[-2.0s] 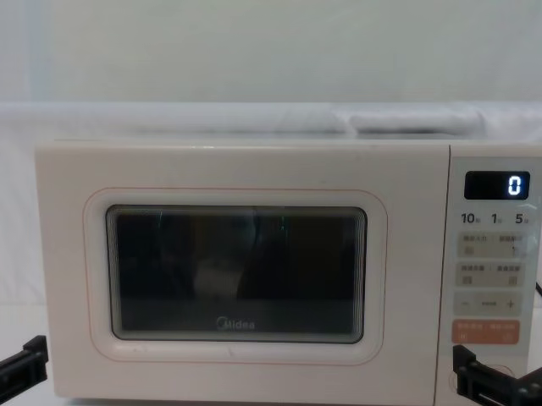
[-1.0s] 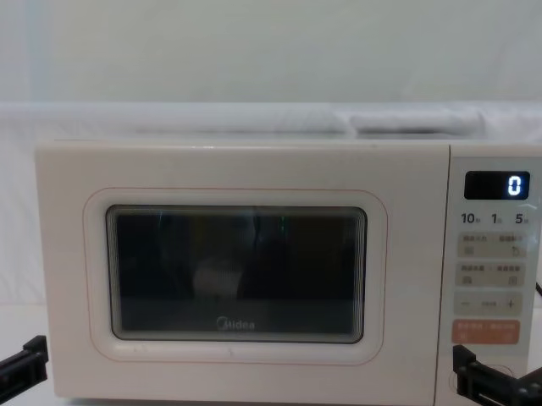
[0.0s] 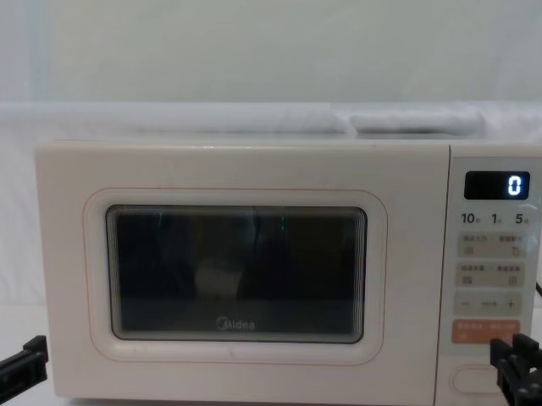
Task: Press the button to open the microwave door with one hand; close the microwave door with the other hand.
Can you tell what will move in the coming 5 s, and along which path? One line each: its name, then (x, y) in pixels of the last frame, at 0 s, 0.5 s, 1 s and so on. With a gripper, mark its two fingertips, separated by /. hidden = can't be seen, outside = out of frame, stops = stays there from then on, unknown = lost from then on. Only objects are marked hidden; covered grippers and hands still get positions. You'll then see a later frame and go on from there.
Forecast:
cream microwave door with window: (240, 272) (240, 272) (240, 272) (240, 272) (240, 272) (240, 272) (240, 272) (240, 272) (240, 272) (240, 275) (203, 285)
right gripper: (497, 348)/(520, 343) (505, 348)/(516, 345) (500, 354)/(510, 353) (495, 377)/(504, 376) (480, 380)/(489, 378) (478, 378)/(486, 376) (478, 377)/(487, 376) (481, 379)/(489, 377) (477, 377)/(485, 375) (471, 374)/(480, 372) (470, 373)/(479, 372)

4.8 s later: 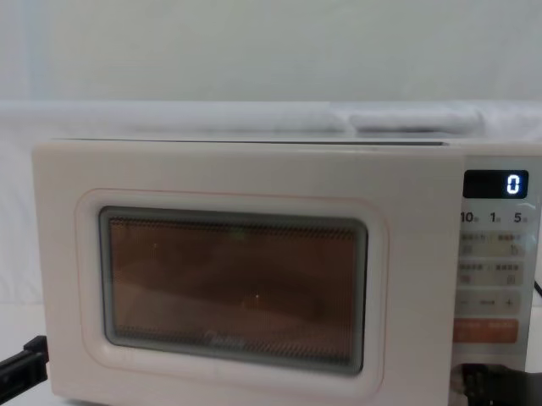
cream microwave door with window: (243, 281) (143, 292) (78, 297) (36, 299) (27, 299) stops
right gripper: (467, 373)/(476, 371) (475, 373)/(483, 372) (486, 376)/(495, 375) (501, 381)/(509, 379) (476, 389)/(503, 378) (457, 397)/(505, 376) (447, 404)/(515, 373) stops

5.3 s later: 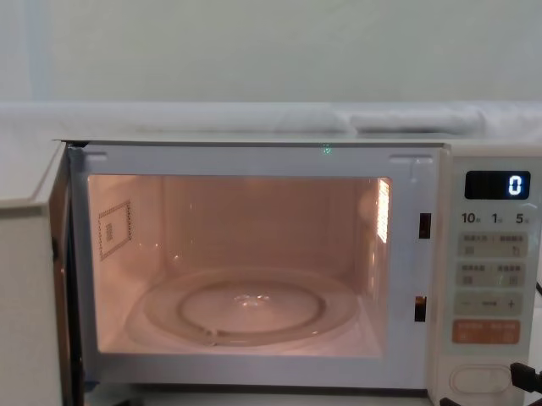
cream microwave door with window: (27, 299) (27, 299) (27, 299) (27, 299) (27, 299) (27, 299) (27, 299) (27, 299) (27, 299) (64, 300) (218, 300)

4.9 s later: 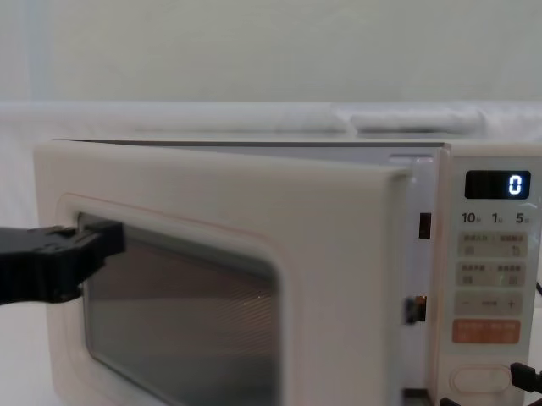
cream microwave door with window: (212, 303) (242, 290) (245, 288) (246, 288) (252, 283) (247, 277) (242, 274) stops
left gripper: (119, 236)/(111, 231) (176, 196)/(168, 191) (208, 188)/(201, 184) (229, 186)/(221, 182) (247, 182)/(240, 178) (247, 175)/(239, 172) (241, 172)/(233, 169) (239, 175)/(231, 173) (228, 183)/(215, 180) (204, 193)/(181, 191) (180, 204)/(147, 201)
right gripper: (445, 404)/(517, 373) (445, 404)/(517, 373) (445, 404)/(517, 373) (445, 404)/(517, 373) (457, 403)/(524, 370) (450, 404)/(520, 372) (444, 404)/(516, 374) stops

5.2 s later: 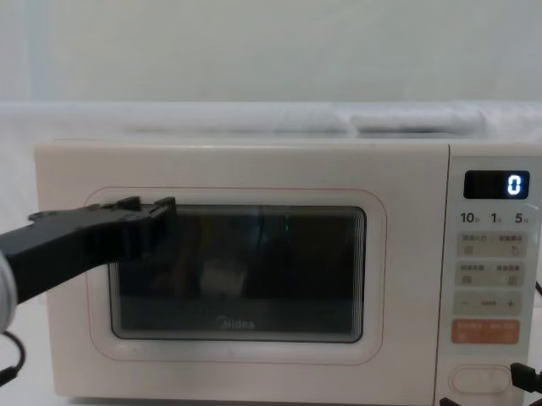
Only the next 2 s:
left gripper: (170, 208)/(134, 206) (139, 269)/(74, 264) (108, 329)/(14, 322) (106, 339)/(12, 332) (104, 349)/(11, 341)

